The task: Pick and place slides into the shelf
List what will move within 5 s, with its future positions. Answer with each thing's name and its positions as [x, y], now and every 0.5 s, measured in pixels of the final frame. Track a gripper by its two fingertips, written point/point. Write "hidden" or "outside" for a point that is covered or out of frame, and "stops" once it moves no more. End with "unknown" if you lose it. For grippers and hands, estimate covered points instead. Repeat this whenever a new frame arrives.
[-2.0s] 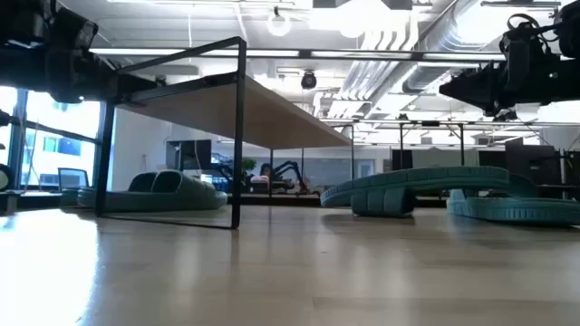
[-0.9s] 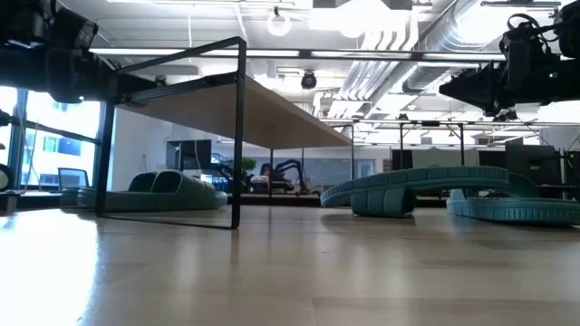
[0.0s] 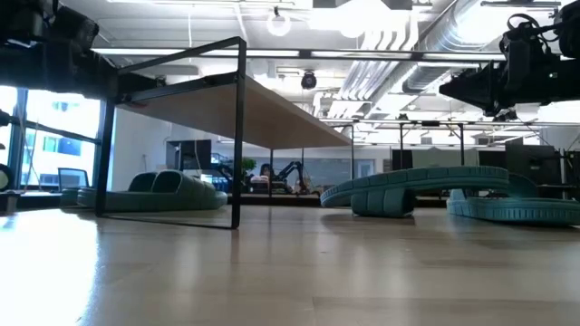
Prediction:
robot's left gripper: [159, 86]/[159, 86] [158, 58]/[158, 58] outside outside outside outside outside outside outside outside outside
robot's right gripper: [437, 93]/[437, 93] [437, 93]/[437, 93] [438, 85]/[438, 85] [472, 9]/[472, 9] outside outside outside outside [519, 139]/[518, 136] [478, 151]/[476, 137] [457, 166]/[453, 151]

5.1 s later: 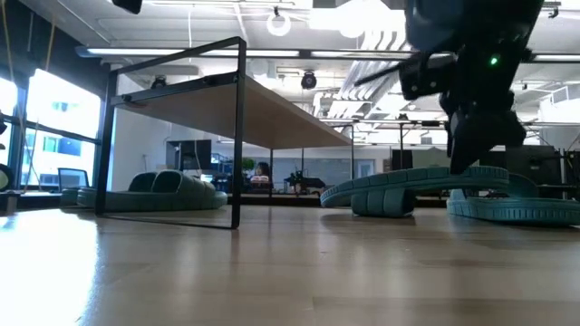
teal slide sandal: [410, 186] [408, 187] [406, 188] [409, 172] [424, 131] [450, 68] [368, 25] [401, 83] [463, 165] [476, 182] [476, 182]
robot's right gripper: [457, 172]/[453, 157] [467, 198]/[463, 178] [459, 187]/[459, 178] [448, 153]/[449, 150] [497, 114]/[496, 113] outside outside [358, 10]/[358, 10] [445, 9]/[445, 9] [487, 103]/[487, 103] [461, 128]/[452, 125]

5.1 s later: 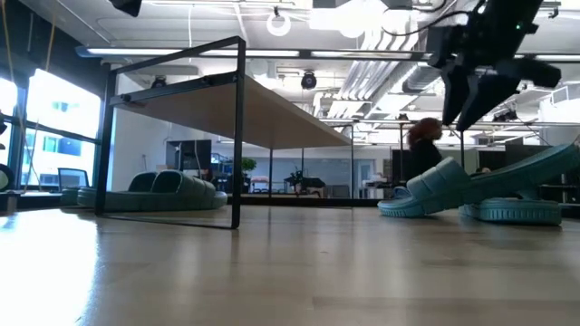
teal slide sandal: [476, 182] [476, 182] [476, 182] [465, 185] [454, 188] [451, 188] [451, 188] [451, 188] [452, 186] [455, 152] [460, 59]
robot's right gripper: [458, 132]/[445, 127] [463, 162]/[446, 151] [450, 167]/[434, 156] [435, 164]/[429, 160] [419, 153]/[419, 153] [436, 137]/[435, 137] [441, 157]/[422, 145] [431, 172]/[416, 160] [421, 186]/[412, 177] [408, 166]/[407, 166] [406, 43]/[406, 43]

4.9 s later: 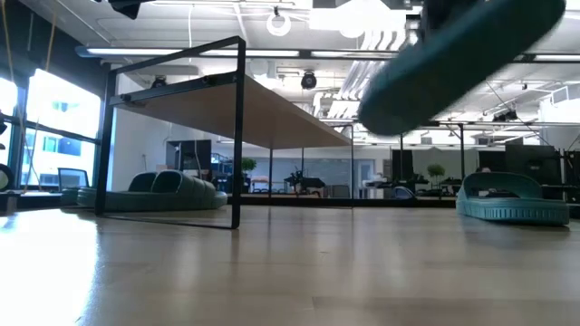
teal slide sandal: [460, 59] hidden [266, 42] [261, 73] [266, 76] [275, 80] [275, 81] [276, 87] [276, 94] [279, 94] [282, 94]
robot's right gripper: [415, 79]/[415, 79] outside [253, 20]/[253, 20] [235, 73]/[235, 73] [239, 80]/[239, 80] [240, 85]/[240, 85] [240, 87]/[239, 86] [243, 92]/[240, 87] [247, 96]/[243, 91] [257, 83]/[253, 79] [290, 63]/[285, 60]

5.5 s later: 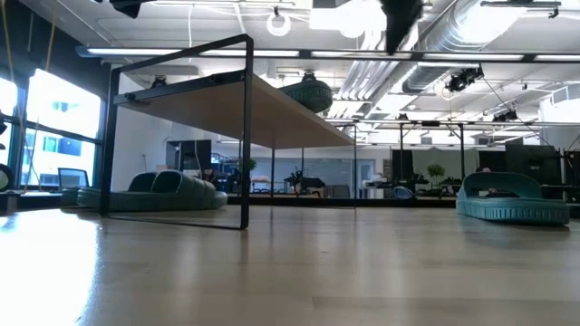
teal slide sandal: [510, 201] [510, 201] [510, 201] [510, 201] [510, 201] [510, 201] [512, 197] [471, 95] [398, 8] [341, 18] [293, 82]
robot's left gripper: [161, 1]/[161, 1] [173, 20]/[173, 20] [184, 4]/[184, 4] outside outside outside [190, 2]/[190, 2] stops
robot's right gripper: [393, 53]/[395, 56] [509, 128]/[514, 124] [531, 169]/[535, 162] [514, 165]/[517, 156] [515, 180]/[520, 165] [530, 194]/[537, 183] [526, 184]/[526, 183] [458, 90]/[458, 90] outside [314, 18]/[314, 18] [288, 83]/[288, 83]

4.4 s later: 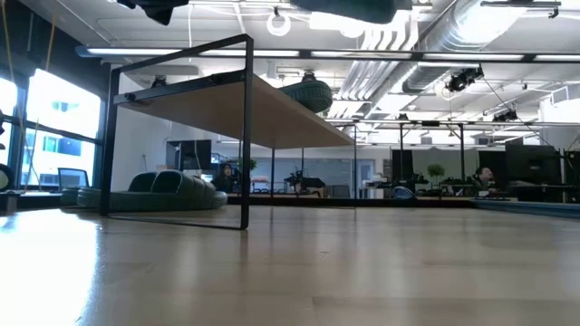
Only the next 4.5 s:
teal slide sandal: [353, 3] [292, 81] [297, 89] [301, 97] [306, 105] [305, 107] [304, 108] stops
robot's right gripper: outside [290, 75]/[290, 75] [291, 96]/[291, 96] [290, 107]/[290, 107] [289, 107]/[289, 107] [286, 111]/[286, 111] [285, 114]/[285, 114] stops

